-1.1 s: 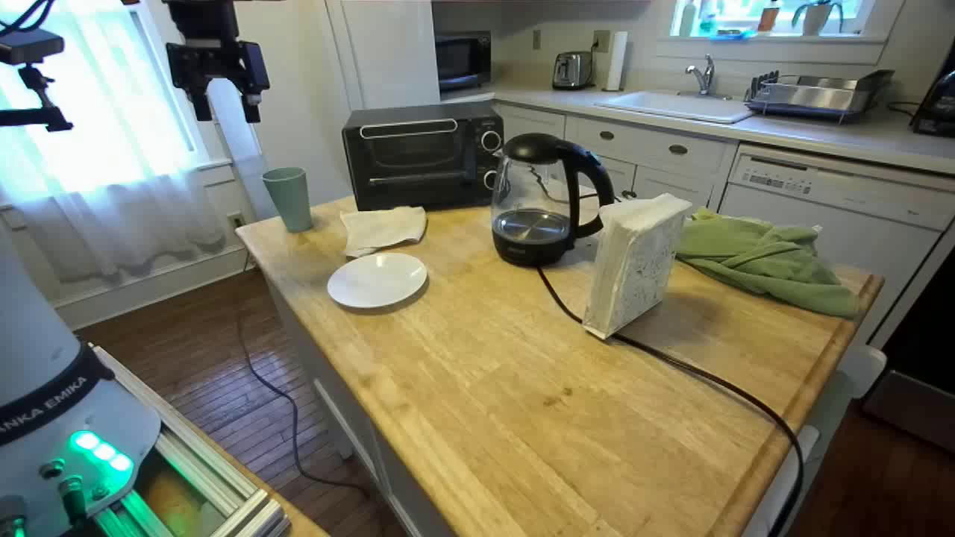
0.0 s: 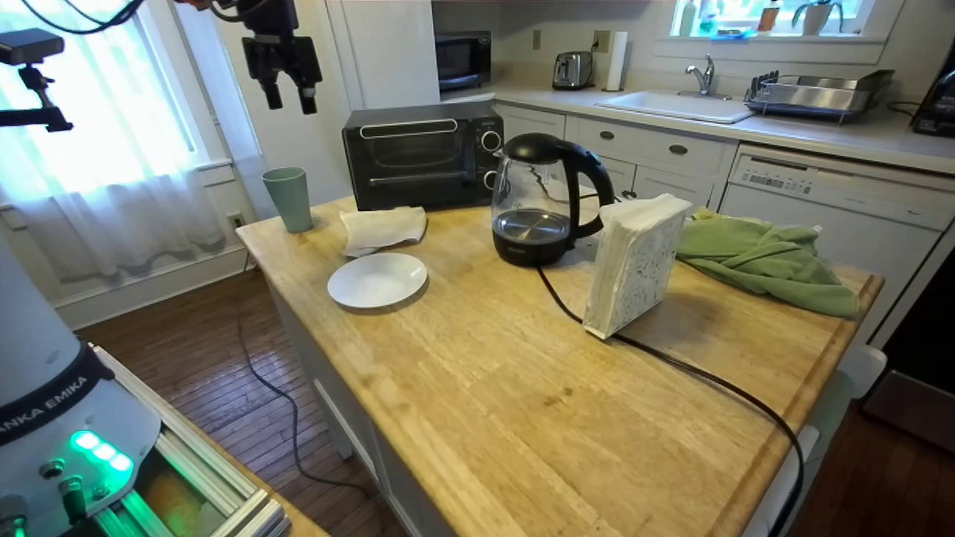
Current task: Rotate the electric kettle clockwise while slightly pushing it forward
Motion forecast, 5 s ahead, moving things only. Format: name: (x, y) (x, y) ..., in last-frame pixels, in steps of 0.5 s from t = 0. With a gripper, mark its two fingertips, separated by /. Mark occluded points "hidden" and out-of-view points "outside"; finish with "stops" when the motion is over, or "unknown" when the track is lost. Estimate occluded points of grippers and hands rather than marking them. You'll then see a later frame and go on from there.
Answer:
gripper: (312, 112)/(281, 108) (415, 107)/(395, 99) (496, 90)/(486, 80) (534, 97)/(528, 87) (540, 106)/(535, 96) (564, 136)/(562, 123) (575, 157)/(573, 142) (582, 169)/(585, 150) (582, 172)/(586, 161) (582, 173)/(588, 164) (582, 170)/(593, 161)

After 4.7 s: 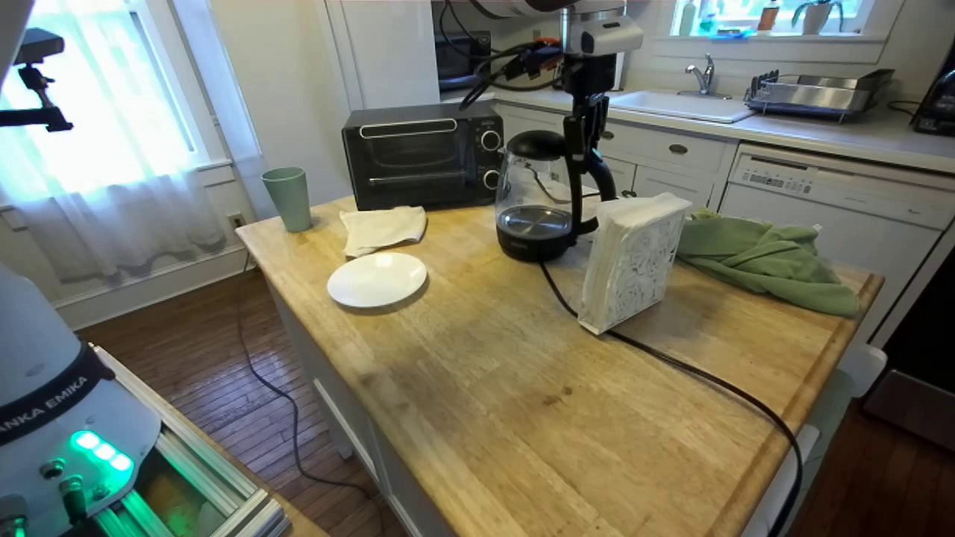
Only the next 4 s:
glass electric kettle with black handle: (548, 197) (565, 194) (582, 191) (596, 189) stops
gripper: (581, 172)/(590, 164) (585, 166)/(600, 157) (605, 163)/(624, 155) (616, 174)/(640, 167) (616, 172)/(641, 167) (610, 166)/(638, 159) (603, 158)/(653, 145) (608, 126)/(658, 110) (614, 49)/(651, 26)

